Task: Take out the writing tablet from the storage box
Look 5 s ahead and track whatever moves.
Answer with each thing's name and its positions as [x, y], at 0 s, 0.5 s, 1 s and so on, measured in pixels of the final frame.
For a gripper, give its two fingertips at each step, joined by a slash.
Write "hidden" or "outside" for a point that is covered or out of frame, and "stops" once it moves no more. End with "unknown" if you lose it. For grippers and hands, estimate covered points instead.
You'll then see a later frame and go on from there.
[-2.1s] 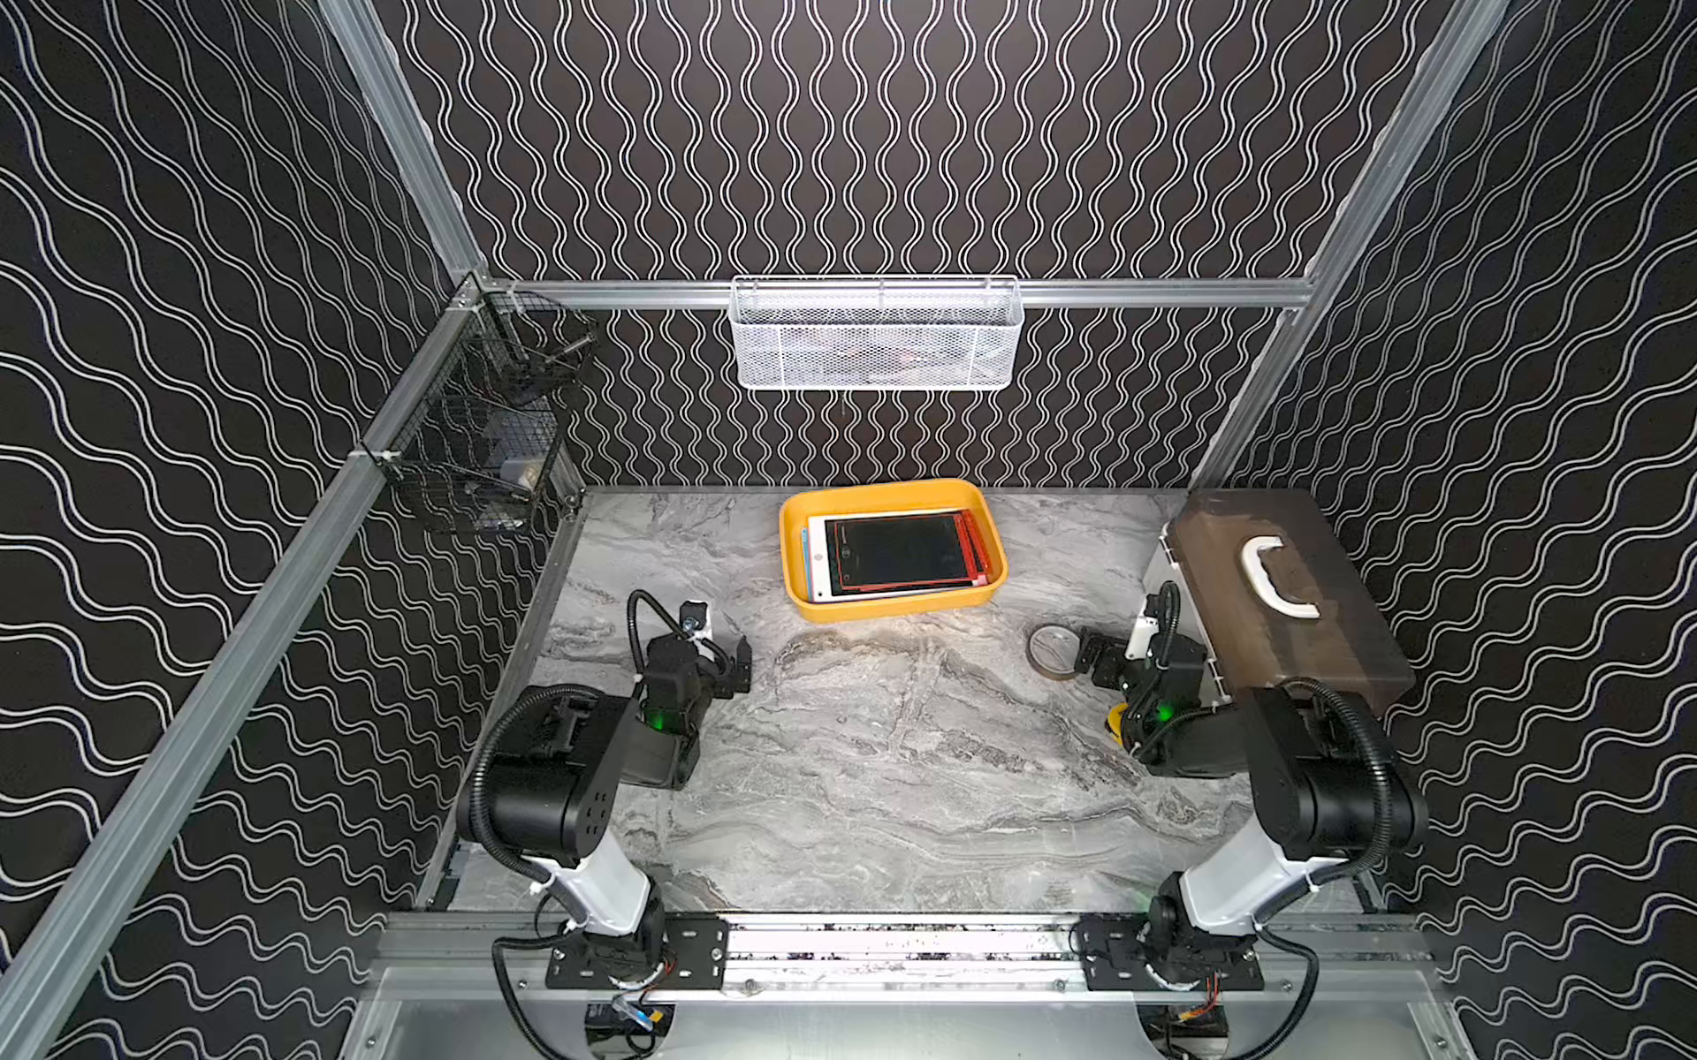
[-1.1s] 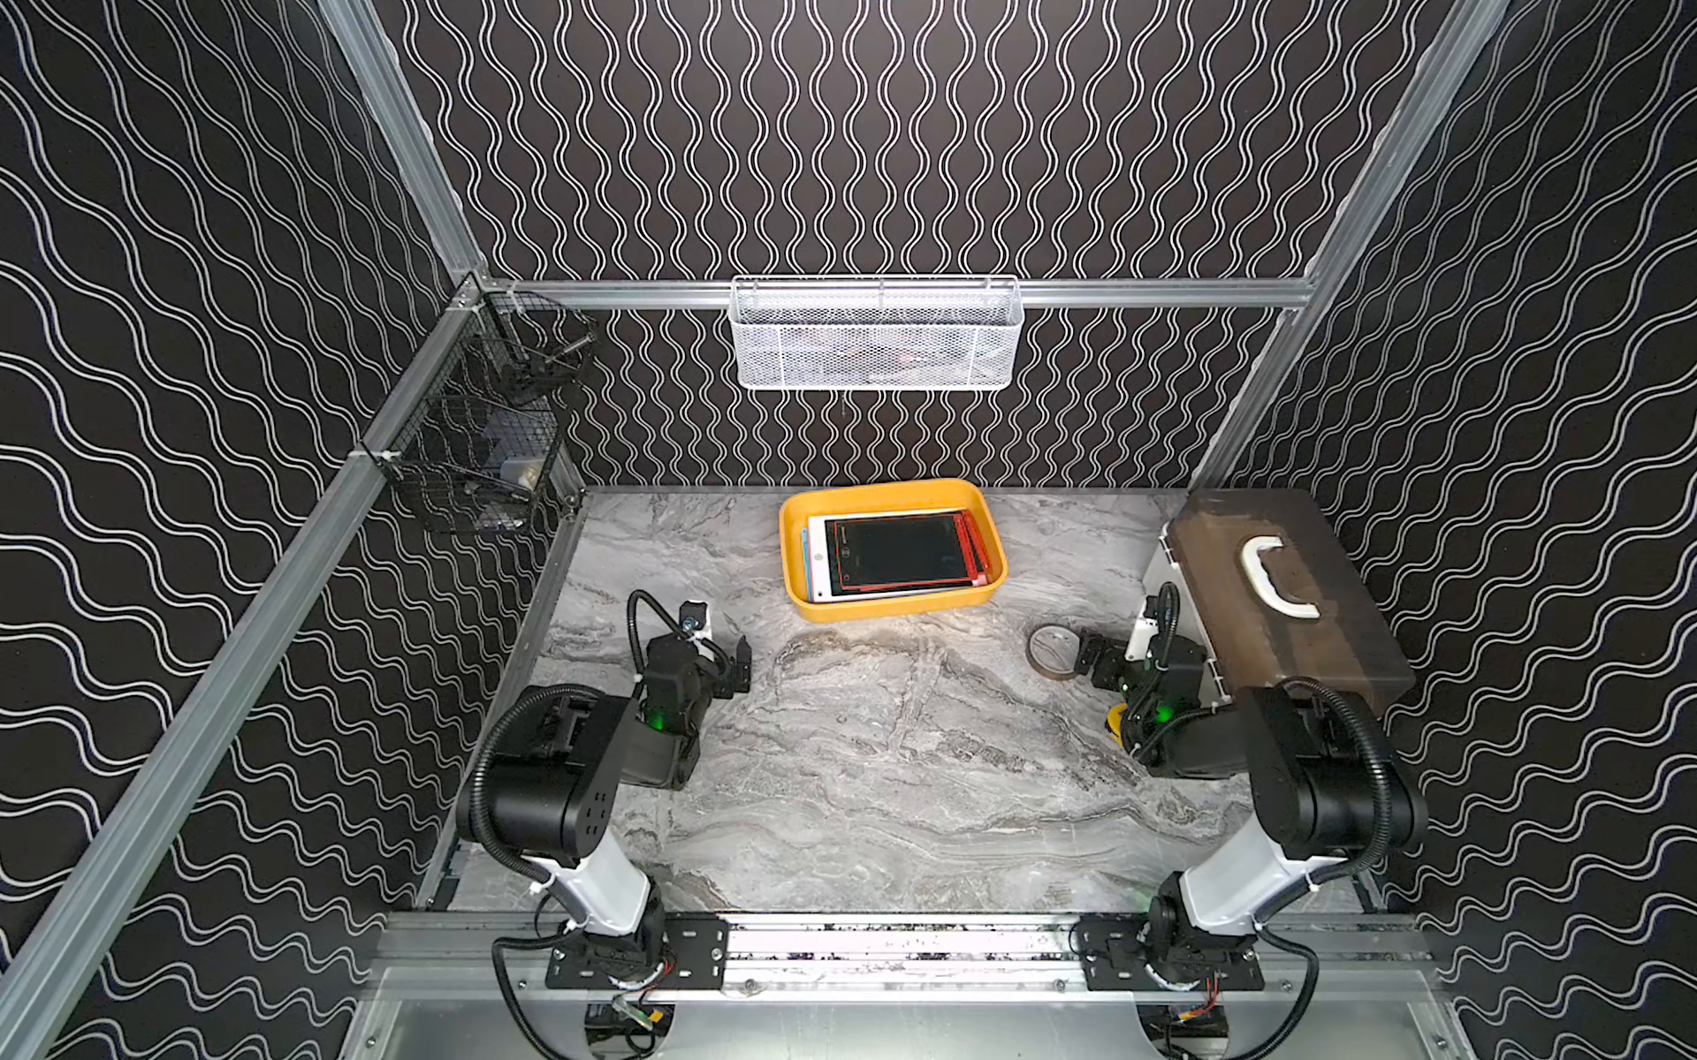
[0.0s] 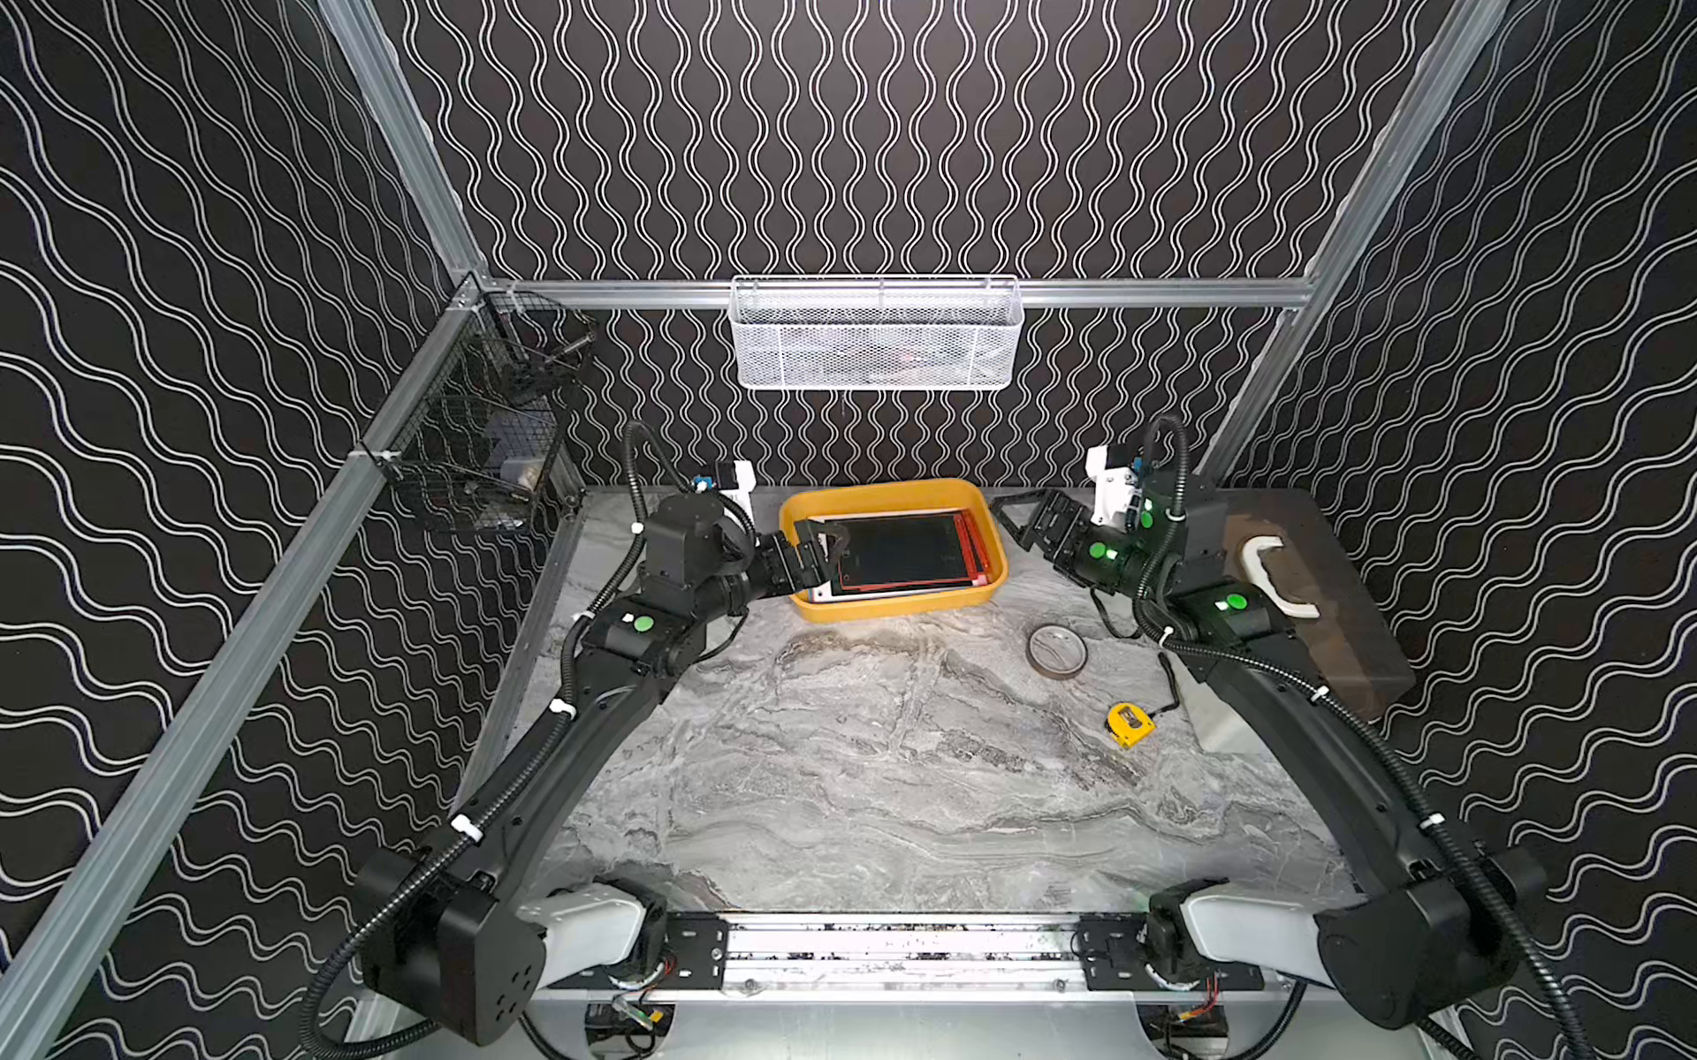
yellow storage box: [891, 549] [891, 549] [891, 549] [891, 549] [890, 552] [878, 560] [863, 570] [861, 581] [873, 581] [896, 554] [917, 527]
red writing tablet: [907, 549] [907, 549] [907, 549] [907, 549] [903, 553] [893, 562] [890, 563] [898, 556] [903, 551] [894, 534] [882, 513]
red writing tablet: hidden hidden hidden hidden hidden hidden [887, 575] [885, 584] [892, 584] [895, 557] [909, 533]
white writing tablet: [888, 556] [888, 556] [888, 556] [888, 556] [886, 558] [873, 568] [861, 578] [858, 589] [866, 589] [882, 560] [901, 530]
robot's left gripper: [791, 545]/[845, 533] [833, 537]/[881, 526] [838, 559]/[890, 546] [825, 571]/[875, 556] [821, 570]/[870, 553] [825, 572]/[872, 554] [828, 569]/[873, 549] [853, 557]/[887, 536] [867, 540]/[870, 538] [856, 522]/[859, 520] [835, 495]/[837, 492]
robot's right gripper: [1000, 507]/[1039, 528] [996, 489]/[1046, 513] [1010, 532]/[1064, 542] [991, 557]/[1030, 566] [992, 565]/[1001, 567] [968, 592]/[975, 593] [961, 596]/[968, 596] [958, 601]/[966, 602] [977, 601]/[984, 602] [994, 584]/[1000, 586] [1005, 556]/[1015, 559]

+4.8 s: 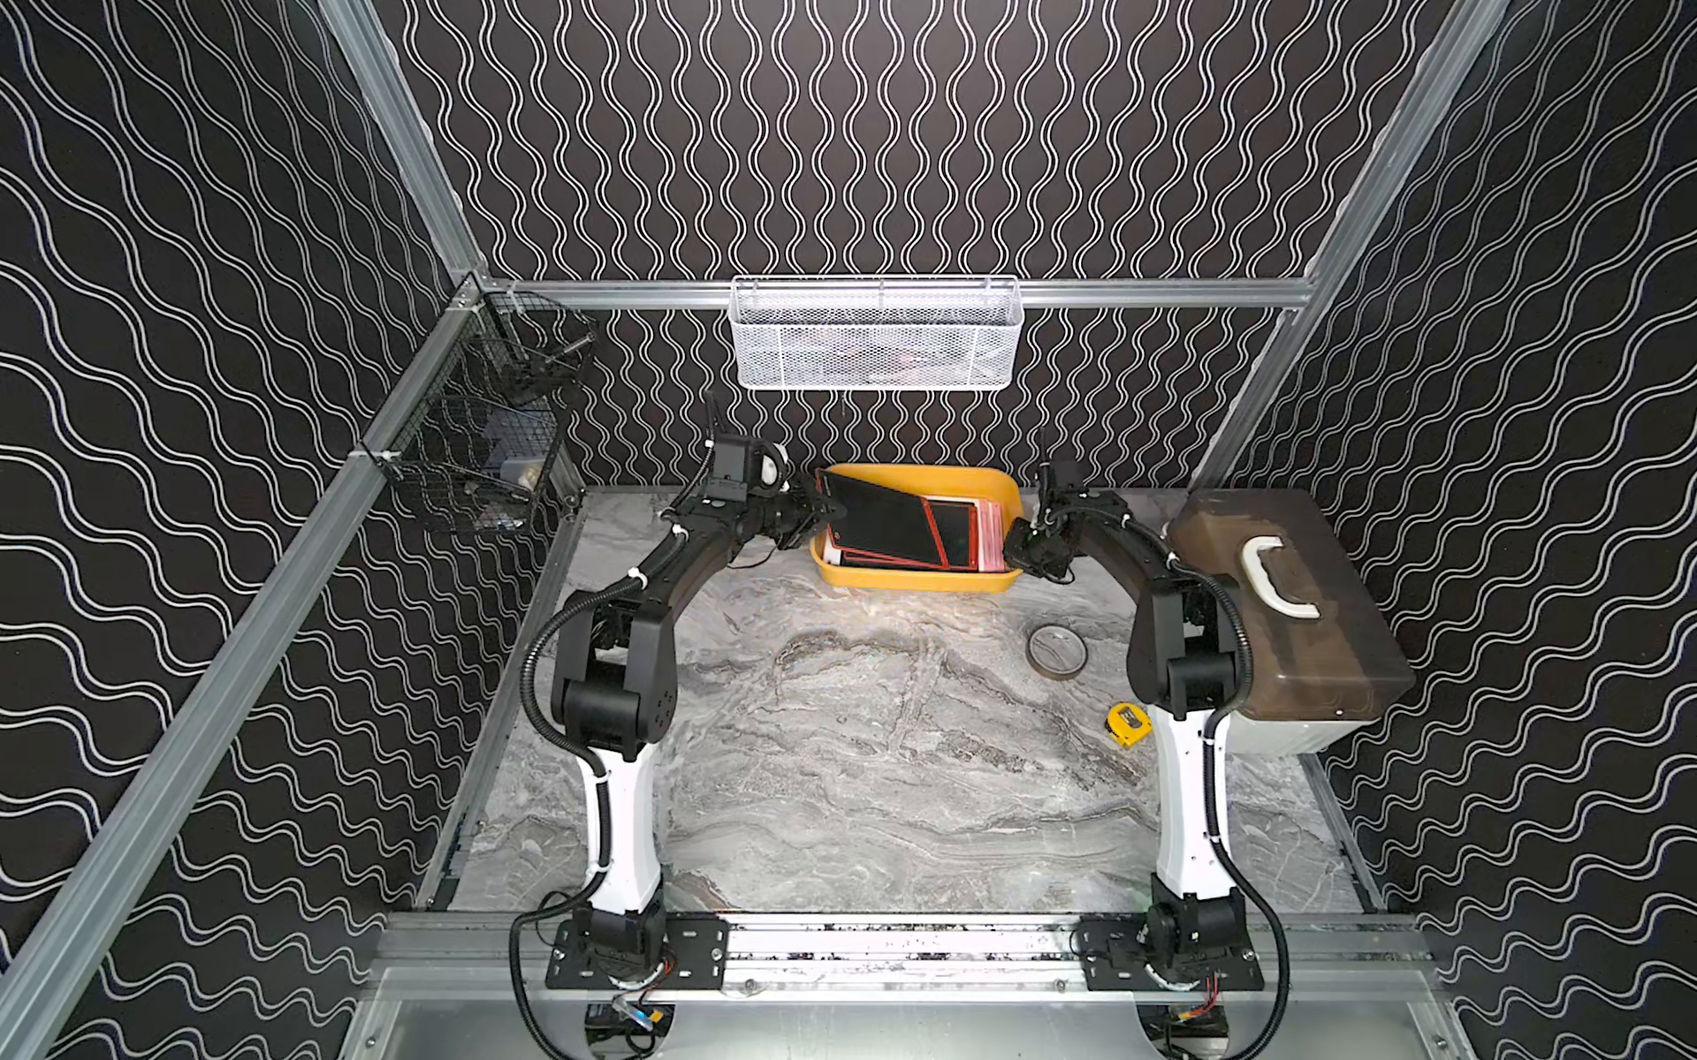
red writing tablet: [886, 519] [875, 501] [861, 507] [880, 516] [897, 524] [905, 526] [907, 528] [904, 540] [912, 556] [886, 597] [847, 644]
robot's left gripper: [841, 510]/[844, 507] [824, 492]/[827, 489] [797, 511]/[799, 508] [808, 517]/[808, 515] [821, 522]/[822, 520] [830, 531]/[831, 528] [833, 528]/[833, 523] [825, 535]/[836, 503] [677, 554]/[745, 535] [693, 637]/[750, 610] [704, 632]/[760, 607]
robot's right gripper: [1010, 559]/[1016, 562] [998, 520]/[1031, 532] [1002, 476]/[1017, 496] [962, 518]/[972, 527] [989, 522]/[991, 526] [999, 532]/[999, 533] [996, 526]/[996, 527] [993, 534]/[993, 535] [988, 531]/[988, 532] [932, 587]/[933, 588] [903, 617]/[904, 617]

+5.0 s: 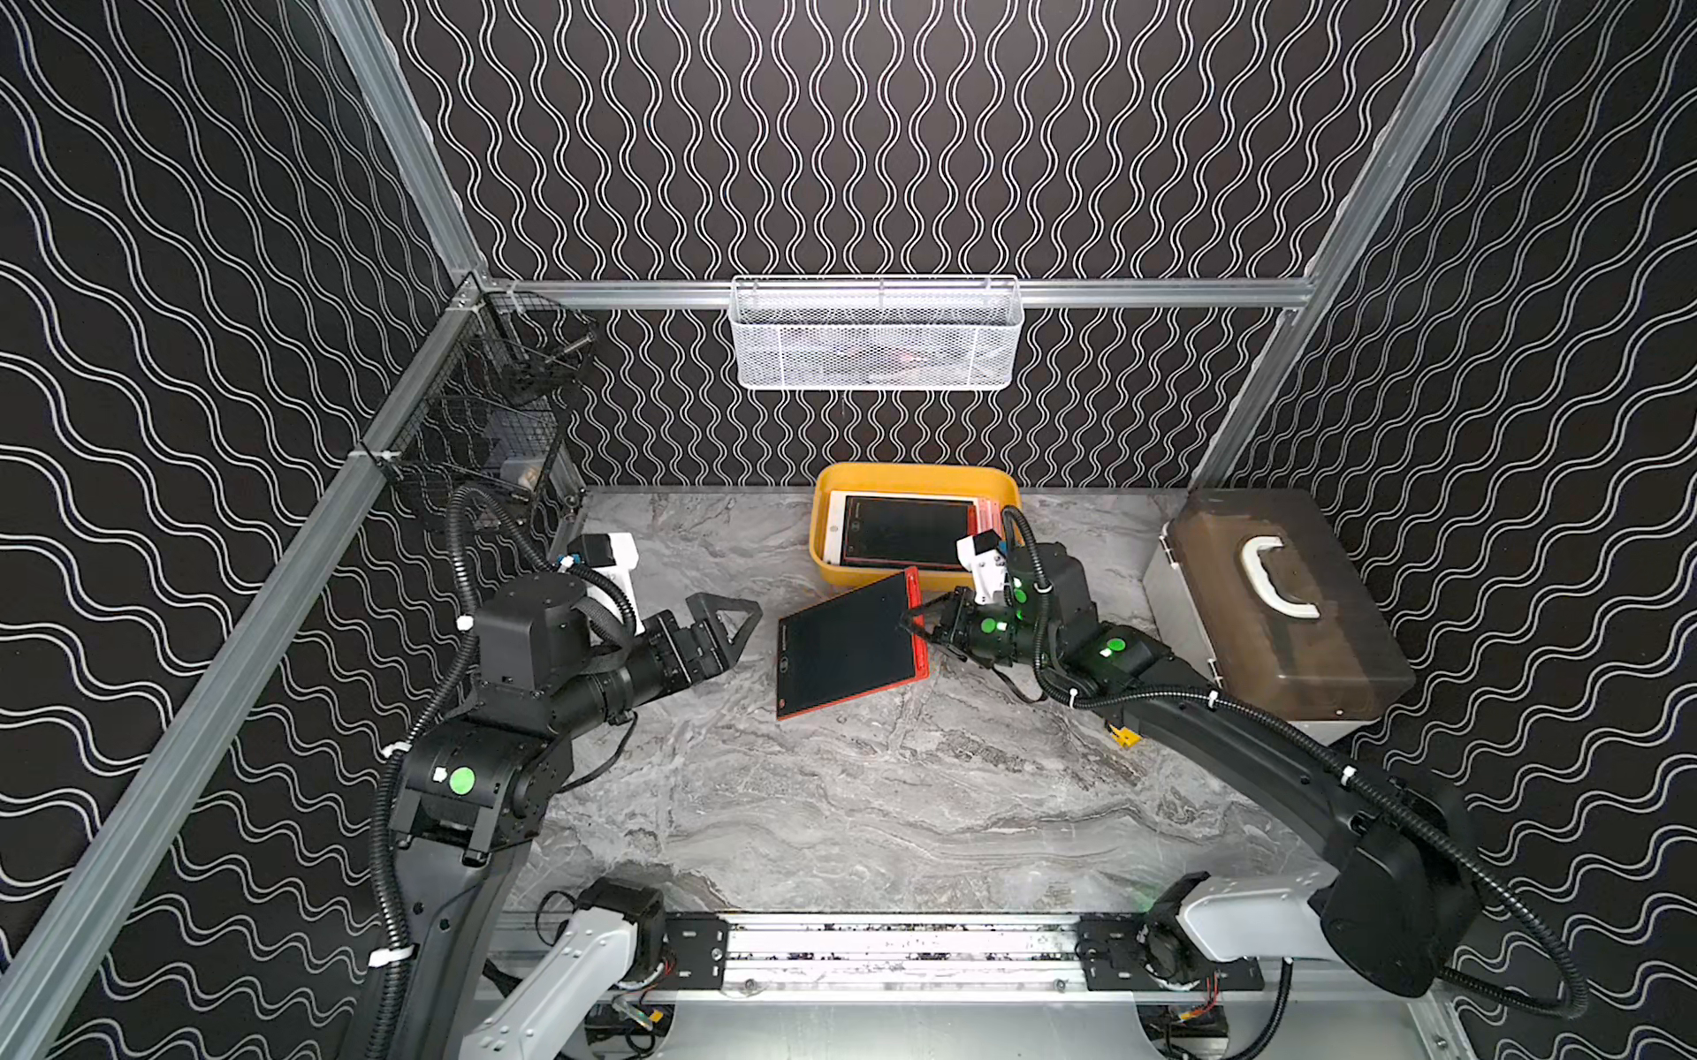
red writing tablet: [851, 644] [790, 651] [729, 657] [680, 693] [631, 730] [605, 755] [593, 800] [587, 801] [595, 805] stops
robot's left gripper: [704, 633]/[760, 608] [684, 612]/[742, 590] [617, 617]/[691, 597] [596, 643]/[680, 622] [569, 655]/[659, 634] [537, 638]/[632, 614] [566, 637]/[659, 614] [576, 635]/[667, 609] [588, 617]/[679, 595] stops
robot's right gripper: [904, 616]/[905, 617] [850, 630]/[851, 631] [772, 632]/[774, 633] [695, 686]/[696, 686] [678, 715]/[680, 715] [661, 738]/[662, 739] [653, 784]/[655, 784] [653, 778]/[654, 779] [656, 790]/[669, 797] [652, 810]/[662, 814] [654, 803]/[677, 812]

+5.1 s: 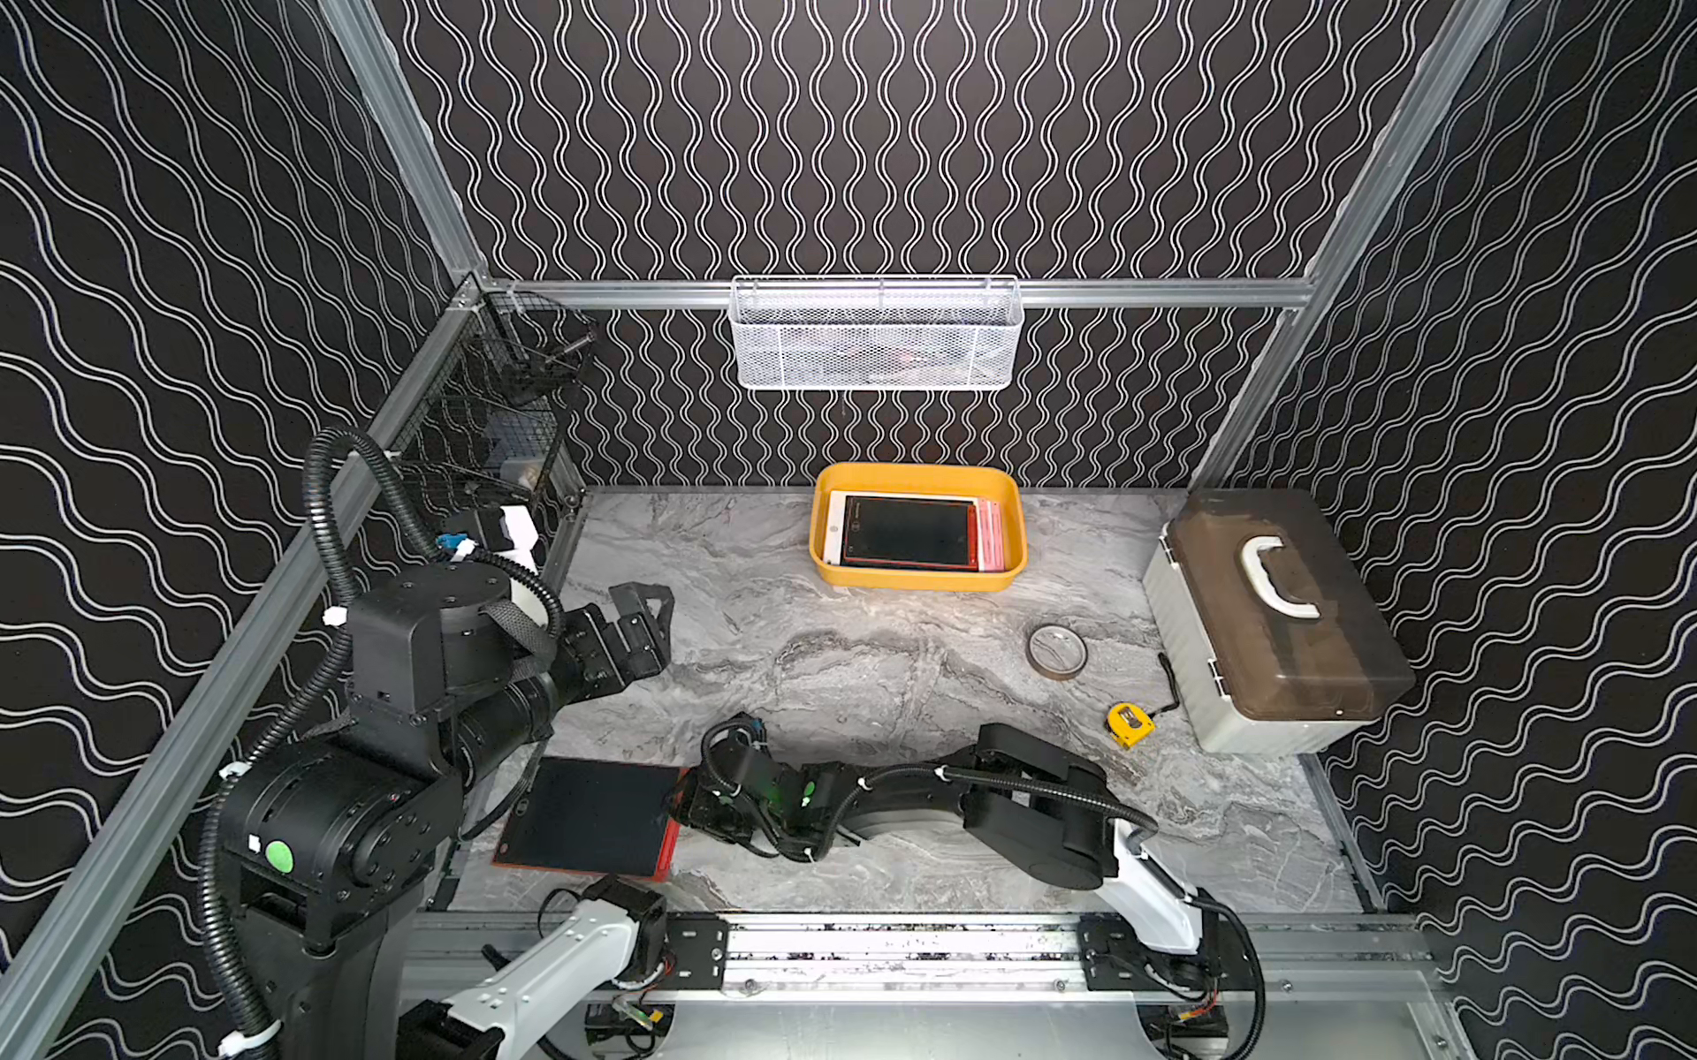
yellow storage box: [917, 527] [917, 527] [917, 527] [917, 527] [905, 566] [893, 604] [889, 618] stops
red writing tablet: [909, 533] [909, 533] [909, 533] [909, 533] [894, 571] [878, 610] [873, 623] [869, 627] [867, 625] [876, 626] [900, 628]
white writing tablet: [901, 530] [901, 530] [901, 530] [901, 530] [891, 571] [880, 612] [876, 626] stops
robot's left gripper: [583, 616]/[674, 592] [642, 608]/[724, 589] [736, 559]/[806, 546] [786, 538]/[849, 529] [798, 545]/[859, 539] [792, 585]/[851, 581] [796, 623]/[853, 619] [796, 625]/[852, 622] [790, 605]/[849, 604] [794, 624]/[851, 623] [825, 623]/[878, 614]
robot's right gripper: [658, 796]/[682, 805] [744, 659]/[774, 670] [986, 493]/[1024, 516] [1007, 533]/[1037, 548] [1021, 566]/[1024, 567] [992, 625]/[995, 625] [980, 645]/[998, 648] stops

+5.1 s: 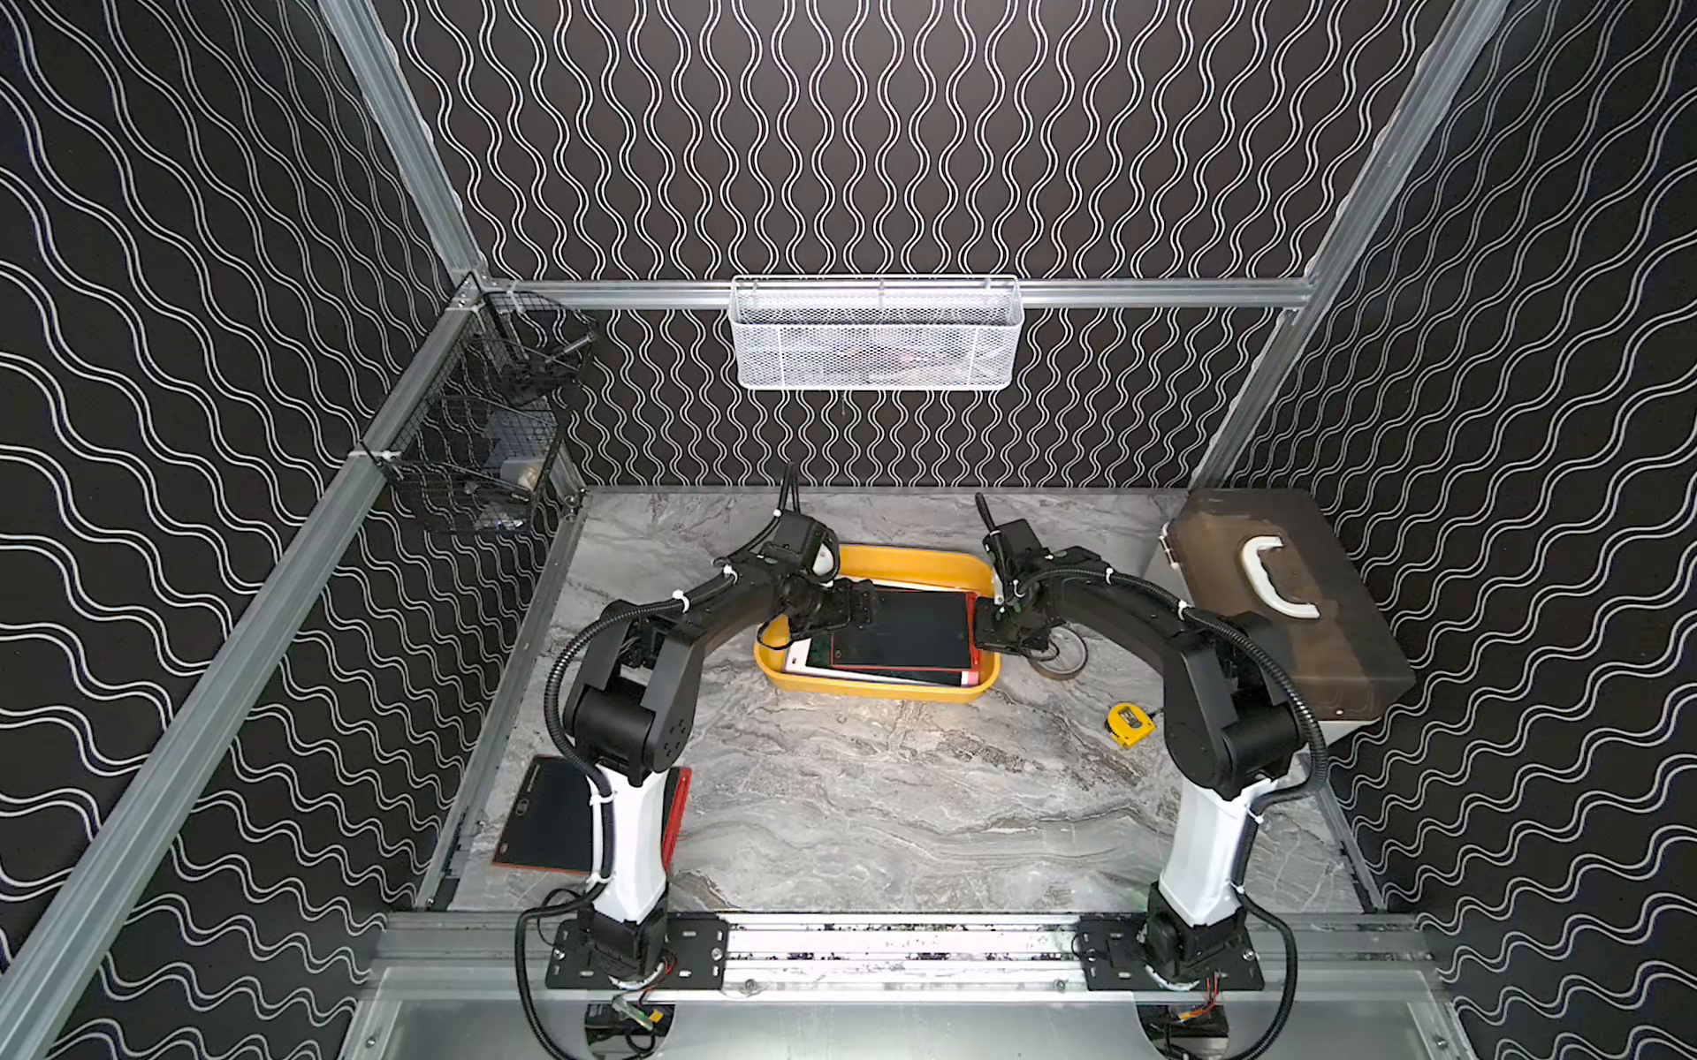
red writing tablet: [904, 628] [904, 631] [904, 631] [904, 631] [904, 631] [904, 631] [910, 626] [916, 620] [920, 609] [920, 606] [916, 594]
robot's left gripper: [832, 626]/[883, 615] [848, 597]/[897, 581] [830, 634]/[886, 627] [833, 637]/[890, 633] [822, 633]/[881, 632] [836, 639]/[894, 639] [846, 621]/[904, 615] [852, 615]/[903, 596] [897, 599]/[933, 571] [877, 598]/[904, 587] [885, 598]/[889, 597]

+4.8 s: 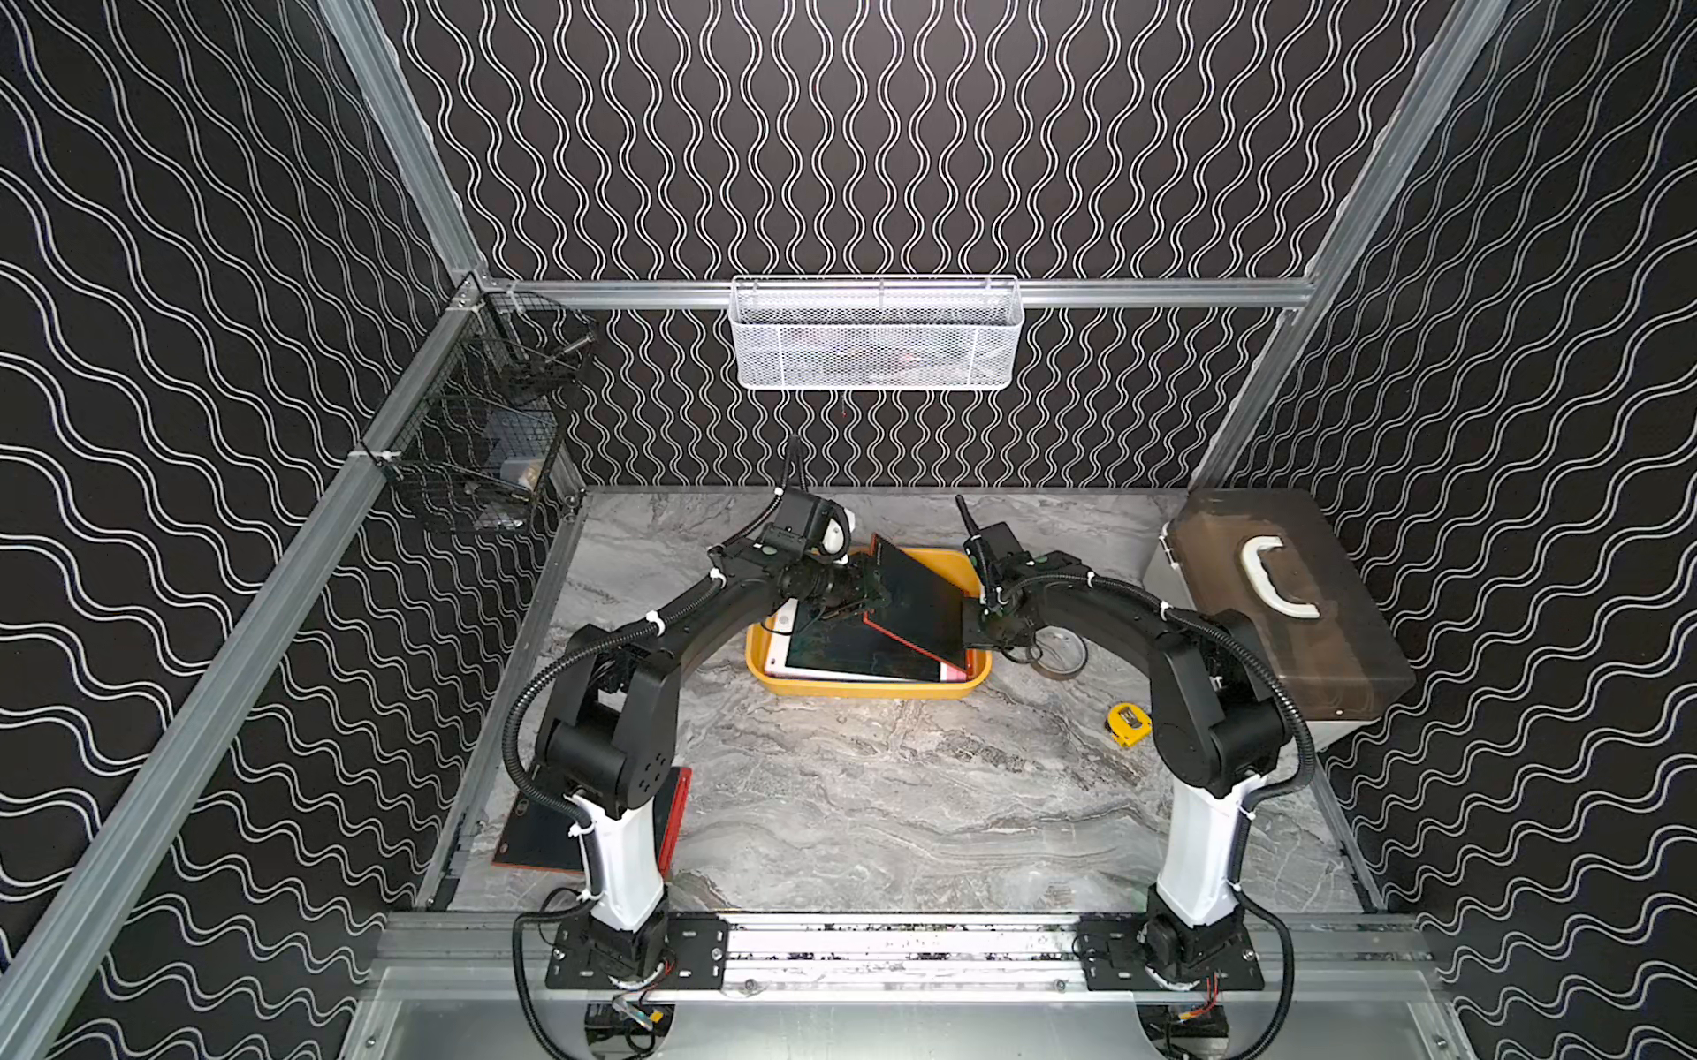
yellow storage box: [870, 623] [870, 623] [901, 564] [925, 538] stops
red writing tablet: [920, 602] [907, 580] [862, 535] [841, 517] [850, 552] [879, 603] [897, 581] [897, 584] [896, 575] [847, 578] [713, 620]
white writing tablet: [856, 633] [856, 633] [888, 572] [917, 543] stops
robot's left gripper: [885, 599]/[888, 598] [874, 576]/[878, 574] [826, 536]/[829, 534] [800, 523]/[803, 521] [798, 564]/[801, 562] [820, 614]/[822, 612] [834, 593]/[836, 591] [839, 599]/[851, 583] [796, 561]/[831, 535] [703, 592]/[775, 581] [686, 646]/[760, 636]
robot's right gripper: [975, 639]/[979, 639] [978, 635]/[982, 635] [1005, 582]/[1008, 582] [1025, 542]/[1049, 546] [989, 538]/[1010, 552] [971, 604]/[987, 609] [970, 590]/[974, 592] [975, 578]/[975, 578] [976, 560]/[977, 560] [899, 561]/[900, 562] [758, 605]/[759, 605]

